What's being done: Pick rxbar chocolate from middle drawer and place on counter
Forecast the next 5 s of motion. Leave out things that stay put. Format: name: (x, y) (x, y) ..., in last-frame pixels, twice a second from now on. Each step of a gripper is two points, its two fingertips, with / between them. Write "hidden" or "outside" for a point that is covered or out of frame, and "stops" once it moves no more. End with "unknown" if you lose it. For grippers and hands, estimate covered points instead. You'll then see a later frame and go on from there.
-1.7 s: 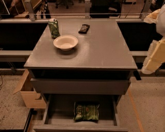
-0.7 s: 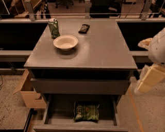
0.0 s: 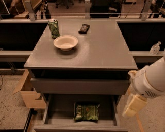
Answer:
robot gripper: (125, 116)/(128, 73) (119, 122)/(124, 81) (115, 126)/(121, 87) (111, 128)/(117, 92) (106, 131)/(114, 98) (102, 130)/(111, 99) (98, 128)/(108, 100) (95, 127)/(106, 101) (93, 126)/(104, 102) (91, 124)/(102, 102) (89, 123)/(100, 102)

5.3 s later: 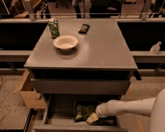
green chip bag: (86, 111) (86, 111) (86, 111) (87, 110) (88, 109) (93, 109) (94, 108) (97, 103) (100, 97) (102, 90) (104, 85)
robot gripper: (87, 122)/(99, 102) (87, 119)/(96, 104) (89, 112)/(92, 107) (91, 111)/(93, 107) (93, 109)/(95, 106) (99, 109)/(101, 105) (100, 108)/(102, 104) (104, 105)/(107, 100) (108, 100)/(111, 94) (111, 94)/(115, 88) (113, 89)/(117, 83)

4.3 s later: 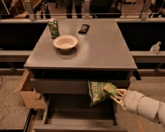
green chip bag: (102, 92) (103, 87) (104, 82) (105, 76) (106, 66) (104, 57) (96, 51) (90, 48) (87, 47) (86, 47) (85, 58)
robot gripper: (110, 96)/(114, 90) (112, 91)/(116, 85) (114, 86)/(118, 80) (116, 79)/(120, 73) (116, 69)/(121, 62) (114, 60)/(119, 53) (106, 53)/(111, 46) (100, 49)/(103, 42) (96, 47)/(99, 41) (95, 48)/(98, 41) (94, 52)/(97, 39)

